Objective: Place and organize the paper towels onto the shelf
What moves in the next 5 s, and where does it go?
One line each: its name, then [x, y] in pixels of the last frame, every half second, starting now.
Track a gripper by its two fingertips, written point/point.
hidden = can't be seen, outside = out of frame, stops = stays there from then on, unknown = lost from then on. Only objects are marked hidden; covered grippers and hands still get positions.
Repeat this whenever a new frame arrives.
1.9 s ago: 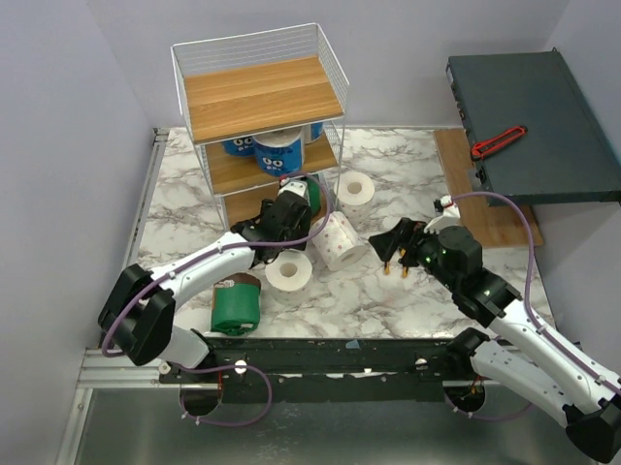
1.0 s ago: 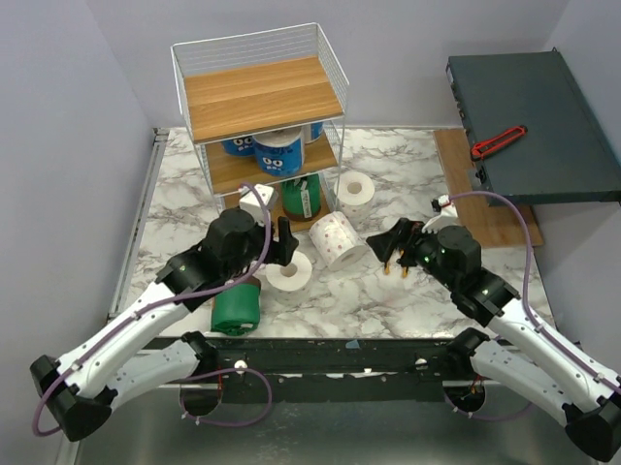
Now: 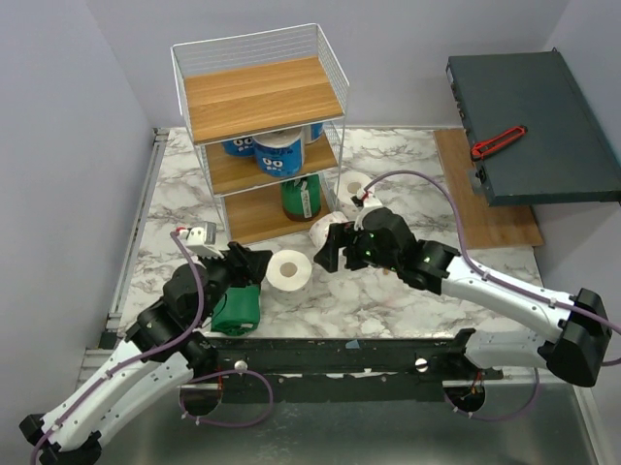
white floral paper roll: [289, 278] [289, 278] [289, 278] [294, 279] [302, 281] [310, 283] [316, 284] stops
robot's left gripper: [249, 251]/[270, 251] [240, 255]/[261, 253] [243, 259]/[263, 256] [243, 261]/[263, 258] [244, 263]/[263, 260] [252, 266]/[271, 264] [255, 268]/[275, 266] stops
robot's right gripper: [317, 256]/[344, 250] [297, 248]/[325, 243] [292, 269]/[318, 260] [291, 272]/[311, 264] [301, 271]/[313, 266] [322, 275]/[335, 270] [322, 274]/[345, 266] [301, 299]/[320, 278] [307, 279]/[333, 264] [316, 267]/[348, 270] [327, 274]/[354, 276]

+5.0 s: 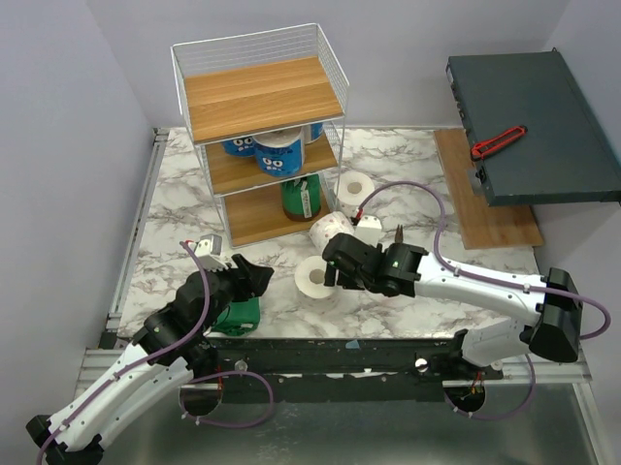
white floral paper roll: [316, 284] [316, 284] [316, 284] [316, 284] [317, 285] [310, 280] [303, 207] [304, 152] [306, 114] [309, 100] [313, 96]
robot's left gripper: [252, 271]/[271, 269] [253, 272]/[272, 269] [255, 272]/[274, 269] [255, 272]/[275, 269] [256, 272]/[275, 270] [256, 273]/[275, 270] [256, 272]/[274, 269] [257, 272]/[276, 270] [256, 274]/[275, 272] [256, 266]/[275, 265] [247, 228]/[270, 230]
robot's right gripper: [327, 274]/[354, 276] [329, 267]/[354, 267] [322, 267]/[348, 265] [321, 275]/[342, 272] [327, 276]/[338, 274] [322, 275]/[332, 273] [321, 203]/[331, 204] [329, 151]/[341, 154] [331, 109]/[342, 113] [326, 104]/[338, 108] [333, 97]/[344, 102]

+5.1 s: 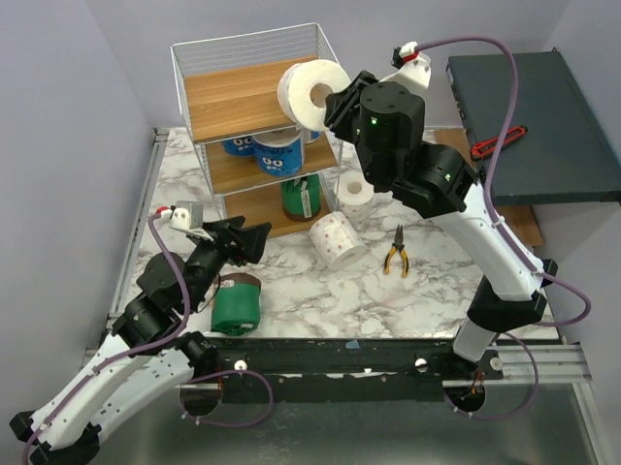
white floral paper roll: [313, 95] [313, 93] [313, 92] [314, 91] [314, 89] [314, 87] [316, 87] [317, 82] stops
robot's left gripper: [244, 218]/[269, 222] [246, 169]/[286, 189] [270, 137]/[311, 166] [284, 113]/[327, 141] [291, 98]/[335, 125] [287, 93]/[333, 116] [284, 92]/[330, 114] [276, 83]/[323, 103] [272, 81]/[320, 99] [258, 80]/[305, 100] [275, 83]/[319, 98]
robot's right gripper: [334, 96]/[345, 101] [334, 94]/[345, 99] [332, 94]/[343, 99] [332, 93]/[343, 98] [332, 91]/[342, 96] [323, 86]/[346, 97] [316, 85]/[352, 100] [323, 81]/[360, 97] [334, 91]/[369, 107] [385, 125]/[415, 135] [370, 163]/[401, 168]

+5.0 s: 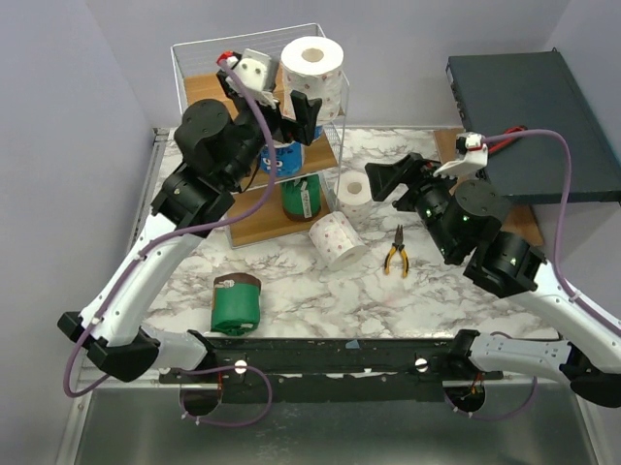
white floral paper roll: [312, 79] [312, 78] [309, 70] [302, 58] [299, 51] stops
robot's left gripper: [274, 82]/[319, 98] [282, 91]/[325, 105] [276, 82]/[318, 93] [272, 70]/[314, 80] [270, 62]/[312, 72] [269, 58]/[311, 66] [268, 57]/[310, 65] [268, 59]/[310, 68] [260, 56]/[304, 65] [256, 134]/[301, 144] [262, 239]/[298, 251]
robot's right gripper: [370, 163]/[401, 168] [378, 175]/[409, 180] [380, 184]/[411, 189] [377, 191]/[408, 195] [378, 194]/[410, 199] [375, 201]/[406, 205] [372, 204]/[404, 208] [372, 204]/[403, 208] [372, 205]/[404, 210] [371, 233]/[405, 239] [361, 250]/[387, 261]

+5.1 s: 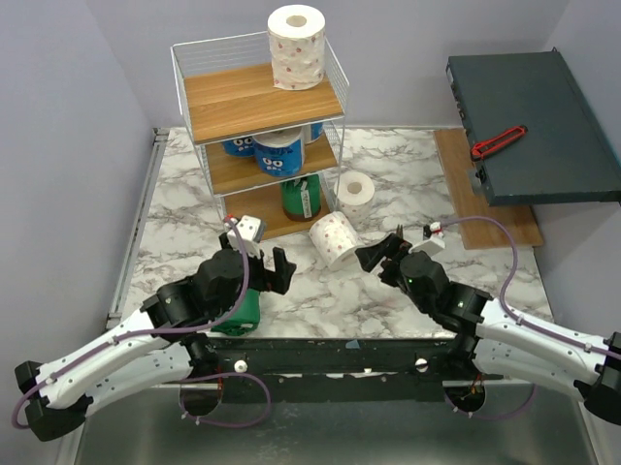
white floral paper roll: [338, 240] [338, 240] [338, 240] [338, 240] [338, 239] [340, 237] [338, 239] [333, 246] hidden hidden [323, 282]
robot's left gripper: [260, 253]/[294, 264] [257, 263]/[288, 269] [253, 263]/[284, 268] stops
robot's right gripper: [358, 249]/[382, 261] [346, 253]/[359, 271] [341, 249]/[351, 268] [340, 246]/[348, 262] [340, 244]/[345, 255] [341, 246]/[344, 251] [341, 233]/[346, 236] [334, 270]/[342, 267] [327, 288]/[335, 282] [317, 295]/[341, 276] [330, 251]/[367, 245]

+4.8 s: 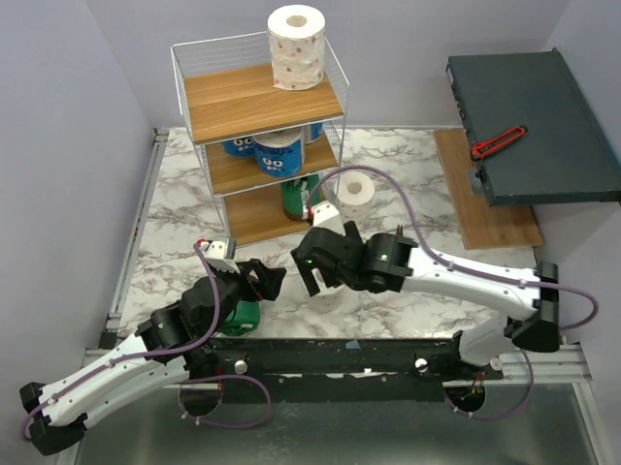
white floral paper roll: [323, 282] [323, 282] [323, 282] [323, 282] [323, 282] [322, 284] [325, 278] [312, 195] [292, 150] [285, 136] [288, 113]
robot's left gripper: [253, 265]/[284, 269] [249, 265]/[280, 264] [258, 266]/[289, 269] [264, 269]/[295, 273] [265, 270]/[296, 274] [266, 270]/[297, 275] [263, 270]/[294, 274] [247, 261]/[276, 262] [238, 242]/[270, 245] [229, 223]/[264, 229] [229, 223]/[265, 228]
robot's right gripper: [310, 275]/[346, 258] [339, 260]/[371, 263] [328, 266]/[356, 266] [329, 269]/[353, 267] [326, 276]/[345, 272] [330, 276]/[342, 274] [335, 268]/[344, 266] [332, 189]/[341, 188] [312, 146]/[322, 146] [306, 124]/[316, 124] [313, 105]/[323, 106]

